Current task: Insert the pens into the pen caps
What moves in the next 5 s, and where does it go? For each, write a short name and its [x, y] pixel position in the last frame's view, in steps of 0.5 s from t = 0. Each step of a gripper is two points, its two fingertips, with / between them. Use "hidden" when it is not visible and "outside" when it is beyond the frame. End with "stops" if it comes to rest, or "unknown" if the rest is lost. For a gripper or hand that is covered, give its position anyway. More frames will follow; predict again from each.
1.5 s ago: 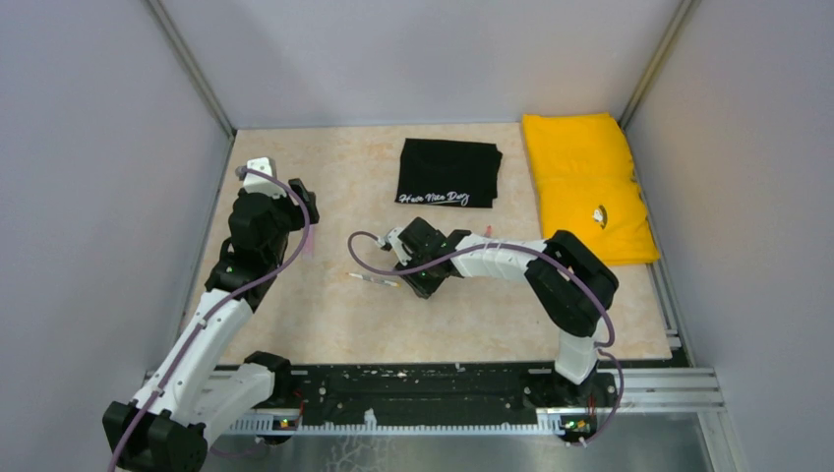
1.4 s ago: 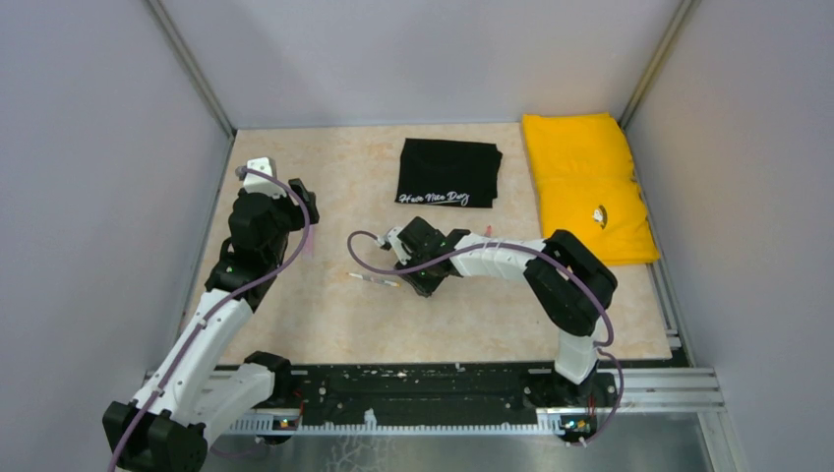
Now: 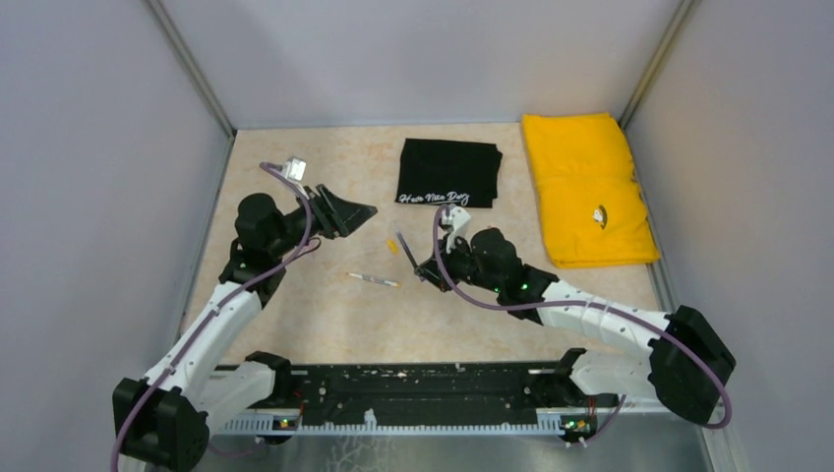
dark purple pen: [409, 254] [392, 226] [385, 214] [375, 213] [346, 225] [325, 247] stops
white pen: [373, 279] [373, 279] [373, 279] [373, 279] [373, 279] [373, 279] [373, 279] [373, 279] [373, 279] [375, 277] [381, 262]
robot's left gripper: [361, 208]/[375, 208] [380, 216]/[389, 219] [390, 224]/[393, 225] [386, 212]/[386, 212] [348, 228]/[348, 228] [323, 251]/[323, 251] [315, 250]/[326, 251] [308, 215]/[326, 214] [275, 206]/[300, 201] [268, 206]/[296, 200] [277, 207]/[307, 200]
robot's right gripper: [417, 267]/[417, 267] [400, 244]/[401, 244] [388, 231]/[389, 231] [385, 233]/[391, 230] [398, 258]/[408, 253] [407, 269]/[417, 263] [407, 274]/[418, 267] [388, 281]/[401, 268] [377, 282]/[386, 266] [381, 283]/[386, 275] [394, 286]/[395, 286]

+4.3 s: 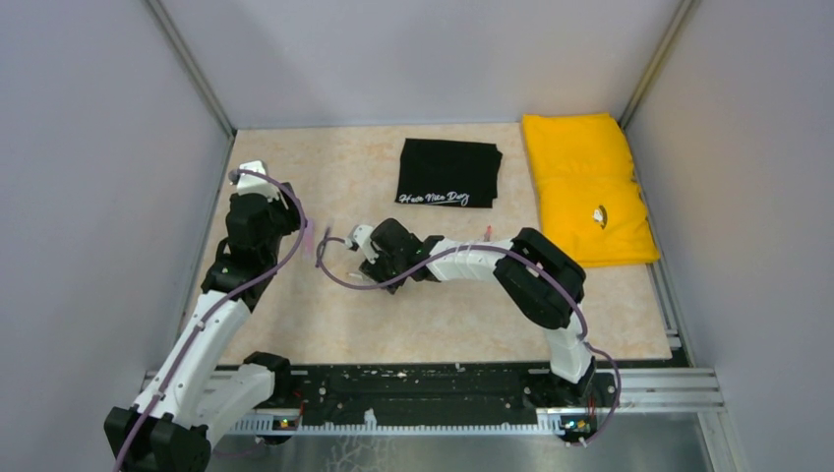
white pen: [373, 279] [378, 275] [386, 243] [394, 214] [390, 211] [390, 211] [390, 210] [390, 213] [390, 216] [391, 215] [376, 200]
robot's left gripper: [269, 206]/[296, 200] [270, 206]/[298, 200] [313, 193]/[337, 190] [379, 210]/[388, 213] [388, 207]/[395, 209] [395, 209]/[396, 209] [396, 210]/[396, 210] [398, 212]/[399, 212] [399, 214]/[402, 215] [399, 215]/[402, 216] [395, 211]/[395, 211]
robot's right gripper: [380, 285]/[387, 273] [384, 282]/[385, 280] [400, 250]/[400, 249] [397, 223]/[397, 223] [392, 222]/[393, 222] [392, 223]/[393, 223] [390, 231]/[393, 229] stops

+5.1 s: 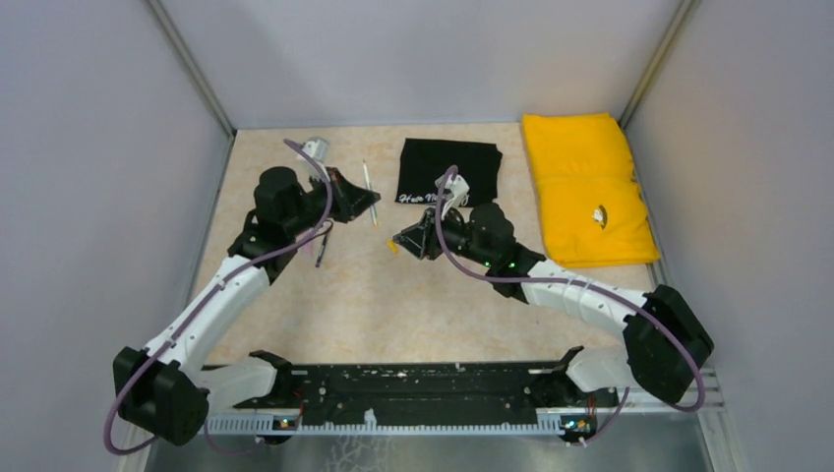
white pen: [370, 194] [316, 209] [304, 216] [304, 216] [304, 216] [333, 221] [381, 230] [418, 235] [425, 236] stops
yellow pen cap: [392, 245] [392, 245] [392, 245] [392, 245] [392, 245] [409, 232] [437, 208] [455, 189] [444, 188] stops
robot's left gripper: [377, 195]/[377, 195] [321, 210]/[321, 210] [310, 218]/[310, 218] [310, 217]/[310, 217] [309, 217]/[309, 217] [337, 222]/[337, 222] [403, 237]/[403, 237] [428, 237]/[428, 237] [433, 240]/[433, 240] stops
robot's right gripper: [394, 235]/[401, 231] [390, 238]/[400, 233] [388, 244]/[399, 238] [386, 250]/[395, 245] [389, 247]/[393, 245] [406, 237]/[408, 236] [444, 193]/[447, 193] [457, 184]/[459, 184] [444, 183]/[446, 183] stops

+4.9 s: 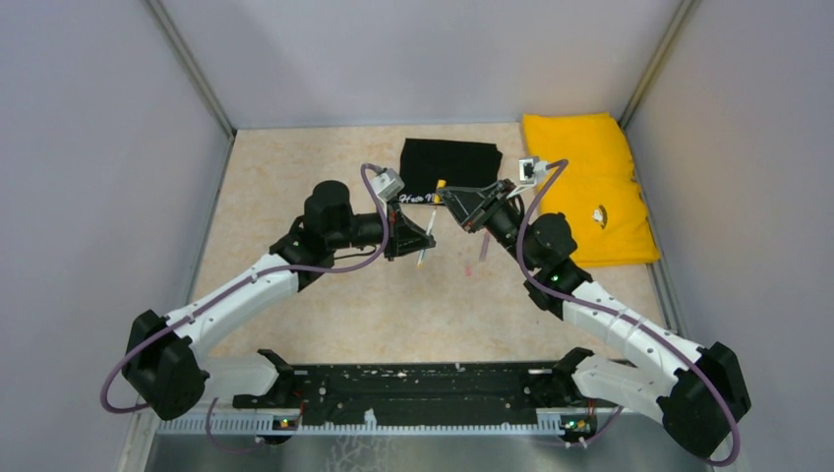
robot's right gripper: [441, 186]/[442, 186] [440, 188]/[441, 187] [439, 189]/[440, 188] [438, 190]/[440, 189] [435, 193]/[437, 192] [432, 196]/[434, 195] [430, 201]/[431, 200] [428, 202]/[440, 196] [423, 185]/[437, 180] [423, 190]/[427, 189] [424, 192]/[426, 192]

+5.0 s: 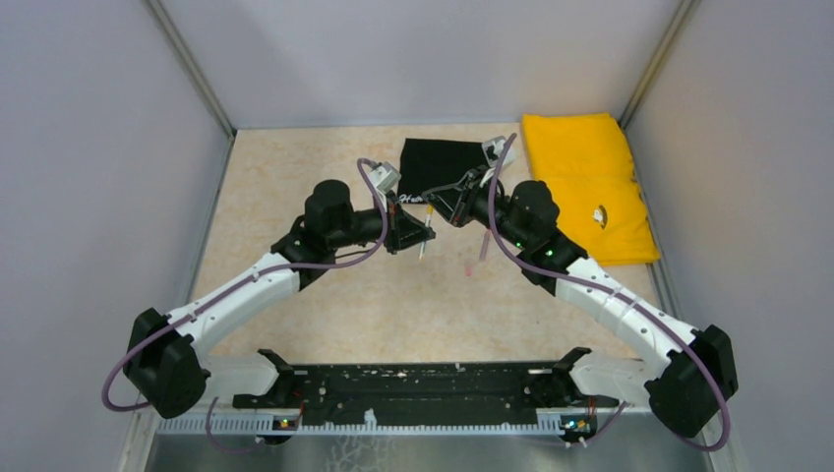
white pen: [426, 229] [429, 229] [428, 243] [428, 257] [422, 260] [420, 257] [408, 238] [387, 212] [363, 230] [338, 249] [334, 249]
yellow pen cap: [430, 205] [433, 205] [435, 218] [437, 231] [432, 233] [430, 228] [415, 210] [388, 185] hidden hidden hidden
robot's left gripper: [435, 232]/[435, 232] [437, 228]/[437, 228] [438, 245]/[438, 245] [437, 255]/[437, 255] [429, 253]/[429, 253] [427, 252]/[427, 252] [425, 234]/[425, 234] [394, 209]/[394, 209] [355, 241]/[355, 241] [339, 247]/[339, 247] [331, 248]/[336, 249]
robot's right gripper: [424, 193]/[426, 192] [427, 192]/[429, 191] [431, 212]/[433, 211] [432, 224]/[434, 224] [428, 226]/[430, 226] [419, 230]/[421, 229] [419, 210]/[423, 209] [411, 211]/[429, 203] [418, 248]/[445, 240] [418, 263]/[444, 256] [415, 267]/[440, 259]

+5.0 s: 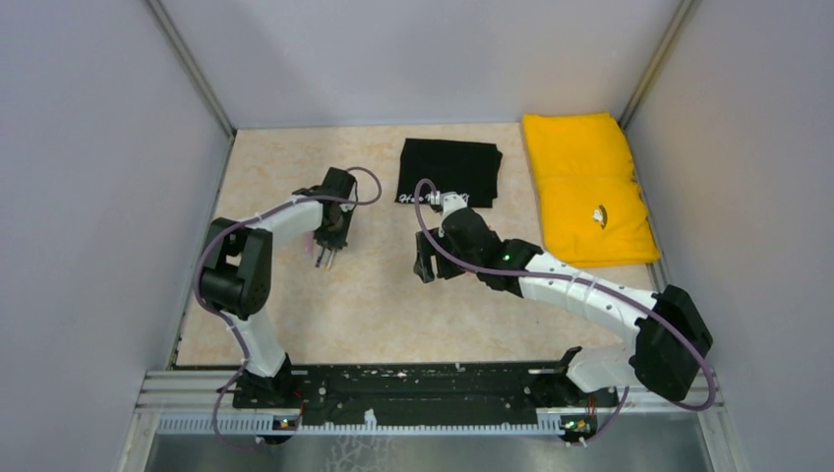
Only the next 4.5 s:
red-tipped highlighter pen: hidden hidden [486, 244] [486, 244] [486, 244] [487, 244] [477, 224] [431, 218] [416, 215] [412, 214]
robot's left gripper: [330, 247]/[336, 249] [331, 247]/[339, 249] [326, 218]/[340, 220] [327, 202]/[337, 203] [332, 196]/[338, 197] [334, 196]/[339, 197] [361, 204]/[367, 206] [394, 214]/[399, 216] [403, 217]/[408, 220] [408, 220]/[413, 222]
robot's right gripper: [415, 268]/[440, 259] [424, 261]/[450, 254] [475, 241]/[500, 241] [477, 236]/[495, 237] [485, 236]/[494, 237] [486, 234]/[489, 234] [484, 220]/[486, 220] [431, 206]/[433, 206] [416, 204]/[418, 204] [410, 201]/[412, 201]

